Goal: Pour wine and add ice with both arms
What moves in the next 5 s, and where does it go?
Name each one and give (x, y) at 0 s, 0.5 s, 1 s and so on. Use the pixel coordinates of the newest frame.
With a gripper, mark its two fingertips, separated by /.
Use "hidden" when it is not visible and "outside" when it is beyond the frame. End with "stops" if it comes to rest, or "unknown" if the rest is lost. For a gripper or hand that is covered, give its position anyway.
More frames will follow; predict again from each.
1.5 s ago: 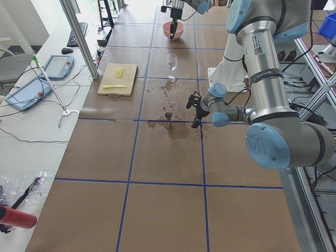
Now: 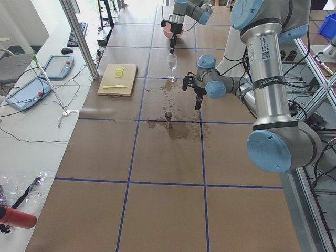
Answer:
robot's left gripper: (197, 109)/(199, 98) (189, 102)/(191, 91) (167, 87)/(172, 78) (147, 85)/(155, 77) (131, 94)/(138, 84) (118, 107)/(126, 95) (112, 137)/(121, 121) (124, 166)/(133, 148) (136, 182)/(142, 162) (141, 190)/(145, 170) (140, 189)/(144, 169)
robot's right gripper: (172, 55)/(173, 55) (172, 55)/(174, 53) (172, 52)/(174, 50) (165, 41)/(168, 39) (157, 34)/(158, 30) (152, 23)/(151, 17) (153, 11)/(151, 6) (162, 5)/(160, 1) (164, 4)/outside (167, 3)/outside (168, 3)/outside

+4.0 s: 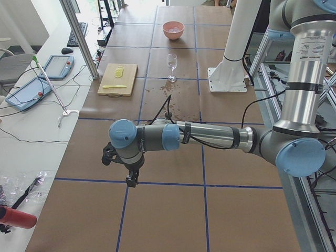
robot's left gripper: (136, 182)/(142, 162) (141, 190)/(145, 170) (140, 189)/(144, 169) (141, 188)/(145, 169) (141, 188)/(145, 169) (141, 188)/(145, 169) (141, 187)/(144, 167) (141, 185)/(144, 166) (144, 186)/(148, 168) stops

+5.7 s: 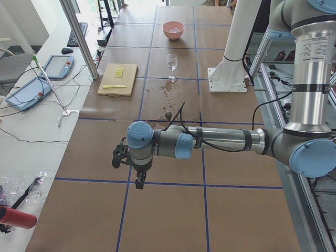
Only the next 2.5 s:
robot's left gripper: (142, 185)/(146, 166) (140, 183)/(144, 164) (137, 182)/(143, 163) stops

